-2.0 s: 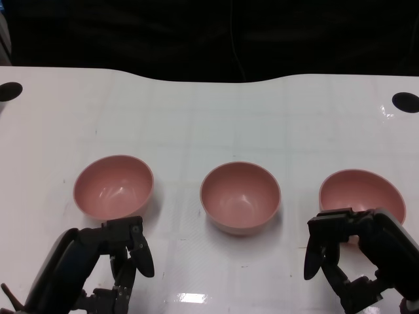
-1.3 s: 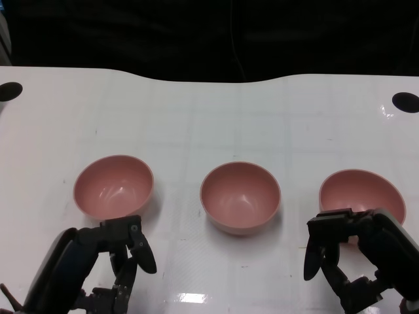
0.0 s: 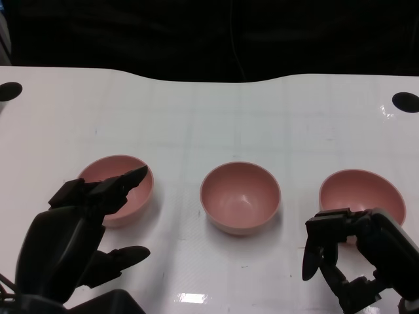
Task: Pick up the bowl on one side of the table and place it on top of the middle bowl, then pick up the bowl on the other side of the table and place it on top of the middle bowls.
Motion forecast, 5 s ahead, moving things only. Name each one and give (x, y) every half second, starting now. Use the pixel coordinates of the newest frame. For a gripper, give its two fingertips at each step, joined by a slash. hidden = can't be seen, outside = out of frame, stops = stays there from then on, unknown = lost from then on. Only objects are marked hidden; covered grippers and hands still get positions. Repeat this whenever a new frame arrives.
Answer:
pink bowl: (114, 190) (114, 190) (114, 190) (110, 190) (106, 177) (150, 154) (220, 158) (247, 177) (241, 187) (239, 191) (239, 191)
left gripper: (149, 252)/(147, 167) (136, 238)/(140, 160) (131, 239)/(134, 180) (126, 237)/(129, 196) (132, 216)/(134, 186) (169, 195)/(170, 166) (221, 206)/(229, 177) (241, 227)/(258, 190) (235, 239)/(263, 181) (227, 243)/(255, 163) (206, 243)/(228, 159)
right gripper: (321, 262)/(305, 280) (319, 262)/(303, 280) (318, 263)/(302, 281) (317, 263)/(300, 281) (316, 264)/(299, 283) (314, 264)/(297, 284) (313, 264)/(296, 284) (312, 264)/(295, 285) (312, 264)/(295, 285) (313, 263)/(294, 285) (315, 261)/(294, 284)

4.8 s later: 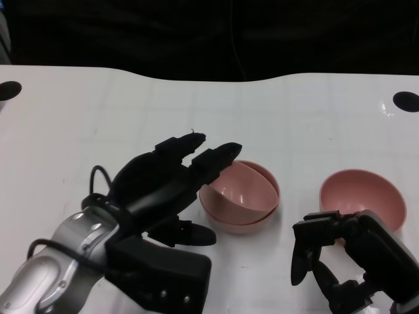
pink bowl: (362, 207) (362, 207) (362, 207) (362, 207) (362, 207) (362, 207) (361, 200) (351, 176) (304, 137) (263, 148) (244, 173)
left gripper: (216, 238)/(241, 147) (190, 251)/(208, 178) (153, 251)/(177, 230) (123, 250)/(151, 271) (126, 248)/(150, 269) (130, 247)/(151, 267) stops
right gripper: (315, 262)/(294, 285) (316, 261)/(293, 284) (322, 247)/(294, 255) (333, 237)/(302, 220) (362, 247)/(336, 180) (367, 251)/(336, 202) (352, 239)/(332, 201) (339, 218)/(326, 190) (299, 185)/(294, 163) (268, 195)/(262, 172) (254, 211)/(241, 186)

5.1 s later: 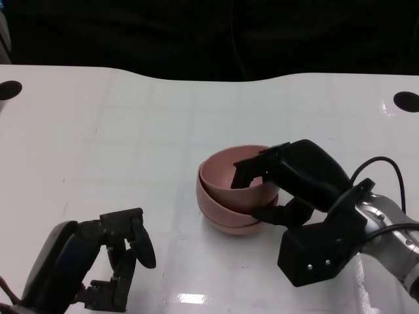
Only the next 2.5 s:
right gripper: (252, 214)/(238, 188) (249, 210)/(220, 172) (267, 219)/(237, 160) (288, 238)/(259, 172) (298, 259)/(274, 226) (321, 261)/(304, 269)

